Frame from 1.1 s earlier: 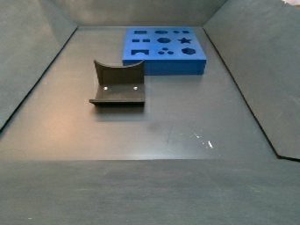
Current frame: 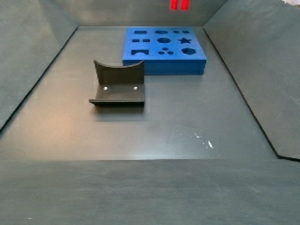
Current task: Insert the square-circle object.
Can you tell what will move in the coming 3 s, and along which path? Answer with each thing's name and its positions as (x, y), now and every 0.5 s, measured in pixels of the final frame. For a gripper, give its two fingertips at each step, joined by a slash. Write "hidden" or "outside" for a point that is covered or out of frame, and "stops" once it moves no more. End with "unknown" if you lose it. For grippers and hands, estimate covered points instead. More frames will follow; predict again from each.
red two-pronged square-circle peg: (180, 3) (181, 8) (183, 13) (183, 17) (182, 20) (178, 22) (178, 23)
robot gripper: outside (172, 2)/(193, 2) (174, 9)/(194, 9) (174, 15)/(193, 15) (172, 19)/(191, 18) (169, 22)/(188, 21) (168, 23)/(187, 23)

